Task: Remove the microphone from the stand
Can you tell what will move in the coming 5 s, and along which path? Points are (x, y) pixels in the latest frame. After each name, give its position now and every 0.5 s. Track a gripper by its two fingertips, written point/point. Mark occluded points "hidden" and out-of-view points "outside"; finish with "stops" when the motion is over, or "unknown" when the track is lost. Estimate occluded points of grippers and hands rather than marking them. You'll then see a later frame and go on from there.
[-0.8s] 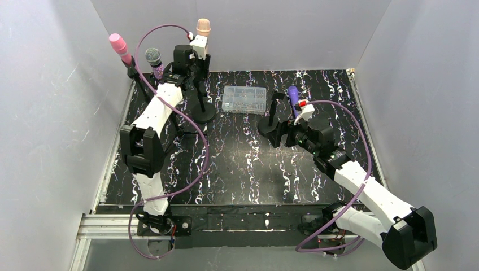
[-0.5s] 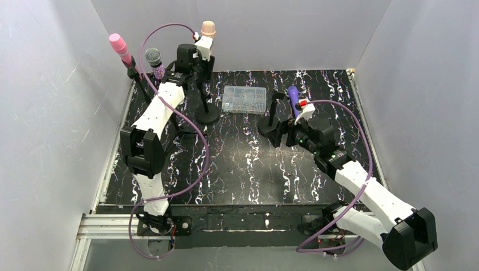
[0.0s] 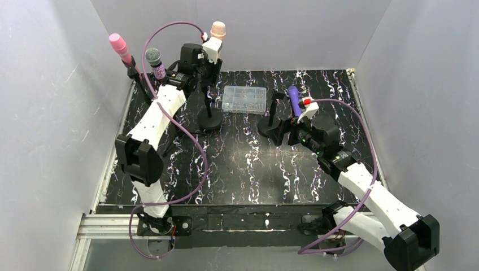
peach microphone: (215, 44) (230, 56) (243, 105) (249, 107) (252, 108) (253, 108) (256, 108) (258, 111) stops
black round-base microphone stand: (209, 101) (223, 114) (231, 155) (235, 156) stops
robot's left gripper: (212, 71)/(218, 75) (226, 85)/(233, 90) (240, 129)/(245, 136) (245, 129)/(249, 136) (247, 128)/(252, 135) (246, 128)/(252, 135) (249, 128)/(254, 135) (247, 121)/(258, 138) (238, 124)/(249, 144) (236, 138)/(244, 155) (238, 138)/(242, 147)
robot's right gripper: (268, 131)/(286, 126) (270, 124)/(288, 121) (270, 123)/(288, 120) (269, 125)/(286, 121) (252, 164)/(268, 156) (241, 162)/(253, 156) (247, 157)/(262, 153) (253, 147)/(271, 142) (249, 130)/(269, 124) (245, 120)/(265, 117) (244, 120)/(261, 117)

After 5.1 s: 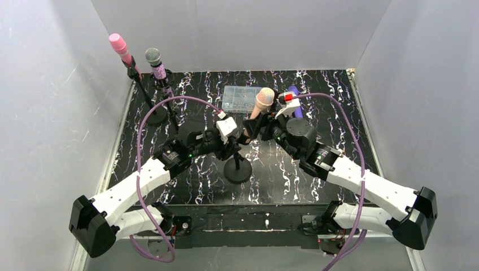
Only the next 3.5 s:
peach microphone: (257, 112) (260, 112) (260, 112) (264, 101) (276, 86) (307, 87) (329, 96) (322, 101)
robot's right gripper: (244, 120)/(261, 117) (246, 119)/(257, 117) (246, 118)/(255, 116) (248, 108)/(257, 106) (258, 86)/(268, 85) (303, 86)/(314, 86) (323, 99)/(332, 101) (316, 99)/(324, 100)

